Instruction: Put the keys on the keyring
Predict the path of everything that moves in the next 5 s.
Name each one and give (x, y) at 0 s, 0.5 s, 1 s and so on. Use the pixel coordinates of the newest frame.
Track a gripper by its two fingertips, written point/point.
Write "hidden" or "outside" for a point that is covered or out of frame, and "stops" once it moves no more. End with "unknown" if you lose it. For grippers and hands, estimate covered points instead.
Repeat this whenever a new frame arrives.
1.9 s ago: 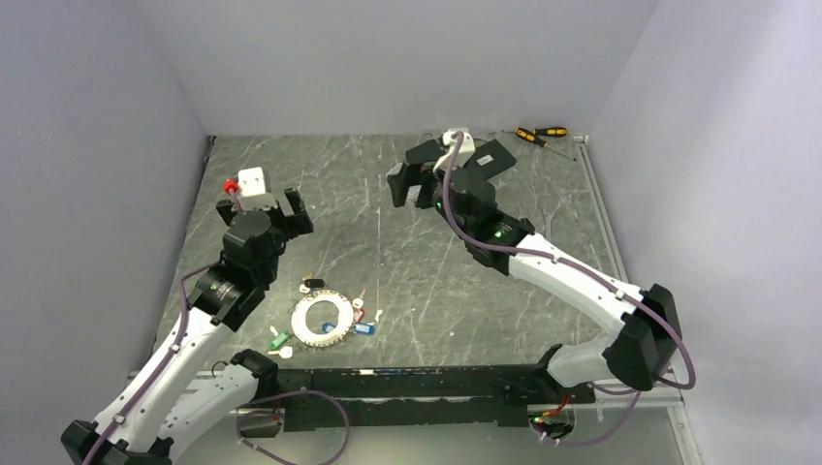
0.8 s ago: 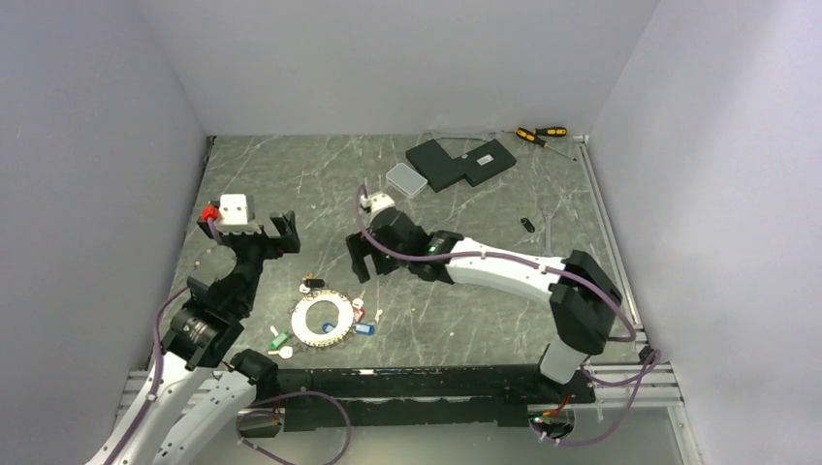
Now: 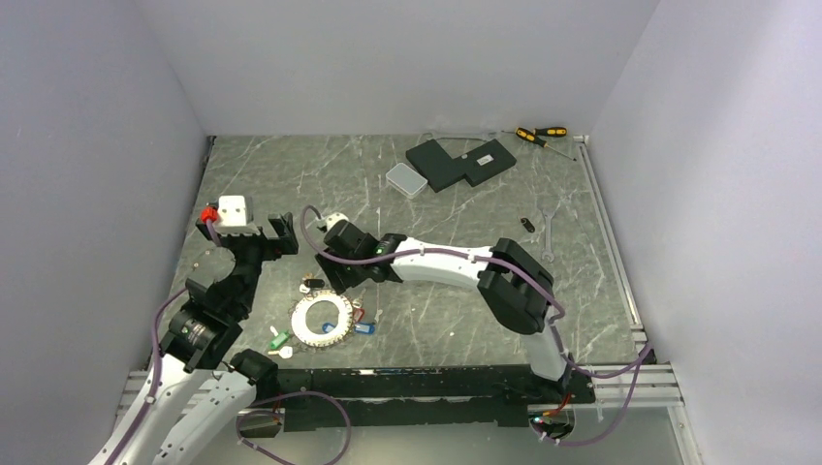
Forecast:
robot's right gripper: (333, 286)/(353, 274) (332, 293)/(347, 283) (338, 295)/(352, 285) (345, 304)/(359, 294) (367, 308)/(381, 298) (365, 306)/(382, 288) (357, 297)/(366, 284) (353, 297)/(358, 288) (357, 305)/(361, 299) stops

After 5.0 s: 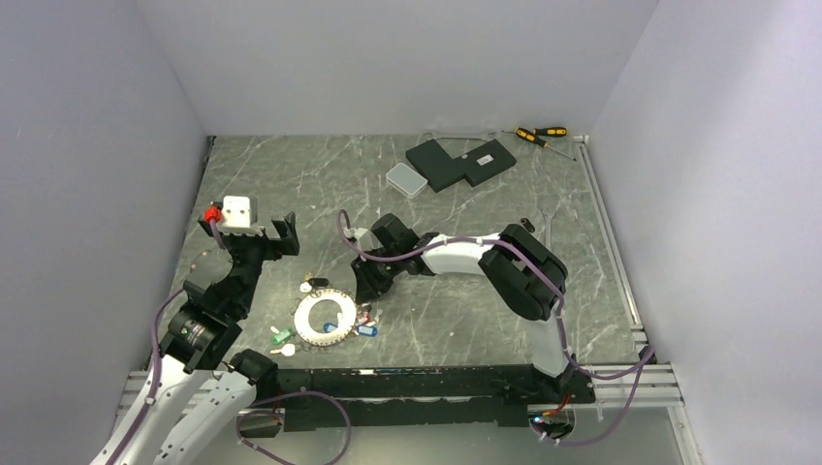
large metal keyring with tagged keys: (325, 317) (325, 317) (325, 317) (325, 317) (325, 317) (328, 313) (339, 299) (360, 286) (383, 279) (398, 281) (391, 288)
robot's left gripper: (247, 210)/(292, 212) (247, 210)/(292, 212) (247, 210)/(292, 212) (247, 210)/(292, 212) (247, 210)/(292, 212) (250, 210)/(294, 213) (257, 209)/(299, 215) (295, 212)/(330, 230) (329, 226)/(351, 252) (361, 243)/(370, 268) (373, 257)/(376, 273)
robot's right gripper: (357, 302)/(360, 298) (356, 297)/(359, 293) (355, 300)/(359, 296) (355, 302)/(358, 299) (357, 303)/(357, 302) (356, 293)/(356, 293) (362, 278)/(362, 277) (366, 257)/(366, 257) (386, 251)/(386, 251) (396, 259)/(396, 258) (390, 262)/(391, 262)

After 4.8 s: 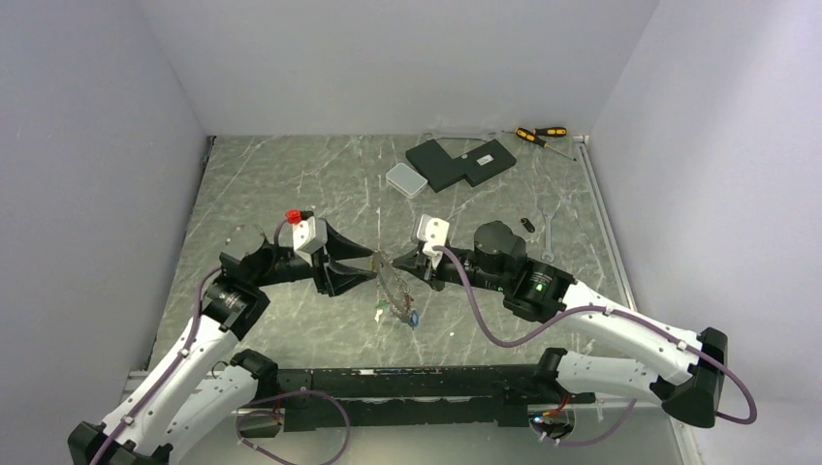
large metal keyring with tagged keys: (393, 288) (387, 289) (380, 290) stops
robot's left gripper: (371, 253)/(375, 273) (375, 260)/(376, 271) (376, 264)/(377, 274) (378, 273)/(379, 276) (377, 275)/(377, 275) (374, 274)/(374, 274) (374, 274)/(374, 274) (374, 274)/(374, 274) (374, 274)/(374, 274) (372, 266)/(374, 277) (370, 267)/(372, 282)
robot's right gripper: (393, 262)/(393, 262) (386, 267)/(386, 266) (380, 272)/(380, 272) (379, 272)/(379, 271) (378, 272)/(379, 270) (377, 268)/(383, 248) (376, 284)/(378, 269) (375, 278)/(377, 269) (376, 275)/(376, 274) (376, 276)/(376, 275) (382, 270)/(382, 269)

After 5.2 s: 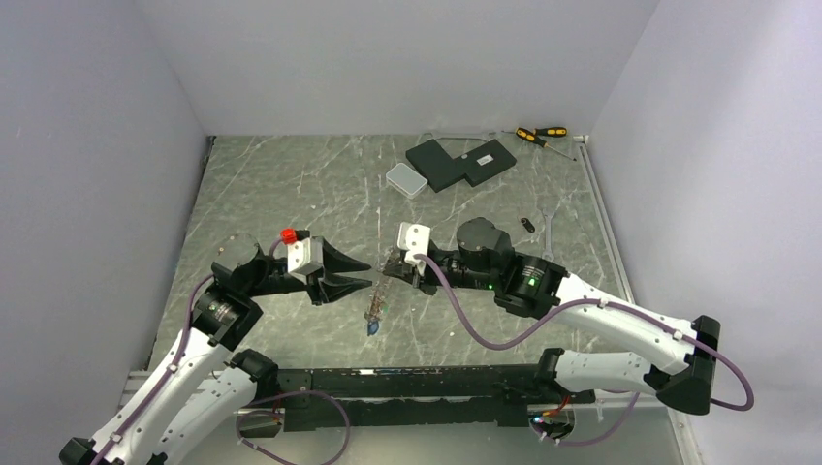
robot's right gripper: (384, 270)/(384, 270) (381, 273)/(382, 272) (378, 274)/(378, 273) (376, 276)/(376, 275) (375, 276)/(375, 276) (375, 276)/(375, 275) (377, 287)/(379, 258) (394, 278)/(401, 248) (396, 238)/(428, 204) (431, 186)/(471, 179) (487, 182)/(518, 198)

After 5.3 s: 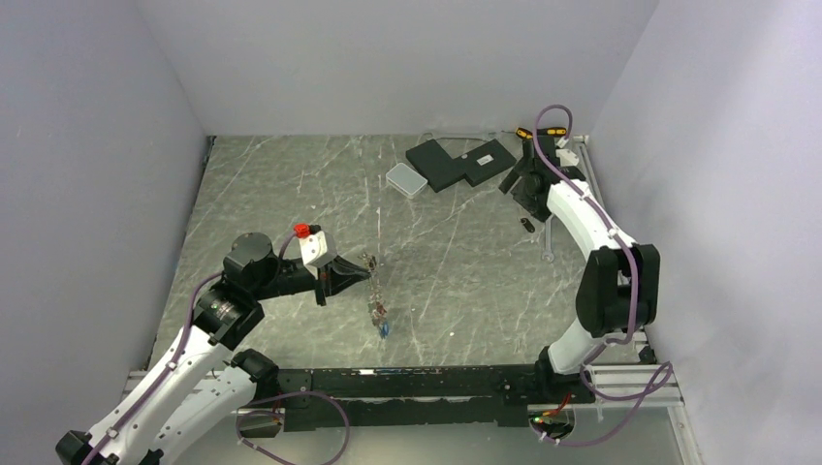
key with black tag: (528, 225) (528, 225) (528, 225) (528, 225) (528, 225) (523, 220) (522, 218) (495, 211) (476, 229) (476, 248) (480, 252)
robot's right gripper: (508, 193)/(533, 213) (516, 206)/(537, 223) (517, 214)/(533, 226) (521, 214)/(531, 221) (522, 216)/(529, 221) (523, 215)/(524, 216) (521, 214)/(521, 214) (509, 205)/(510, 205) (475, 223)/(475, 223) (469, 219)/(469, 219) (473, 244)/(497, 248)

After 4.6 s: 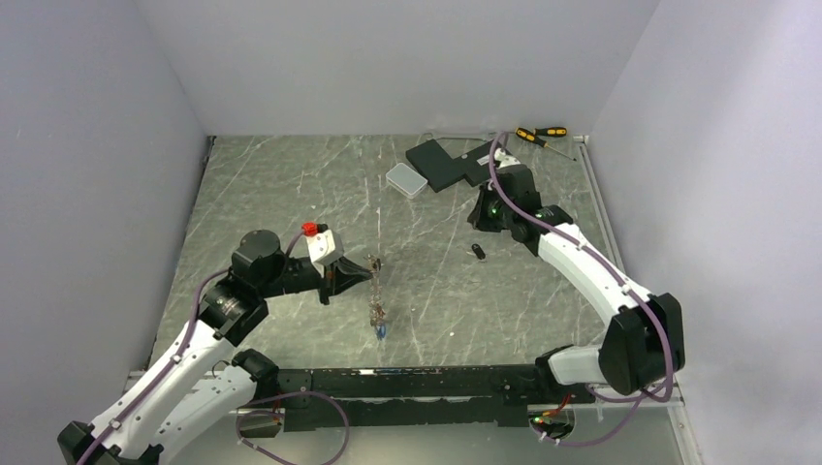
robot's right gripper: (471, 219)/(472, 219) (475, 251)/(495, 253) (479, 257)/(491, 255) (480, 256)/(488, 253) (482, 261)/(490, 259) (484, 262)/(497, 260) (481, 262)/(496, 261) (486, 266)/(495, 266) (492, 265)/(492, 264) stops

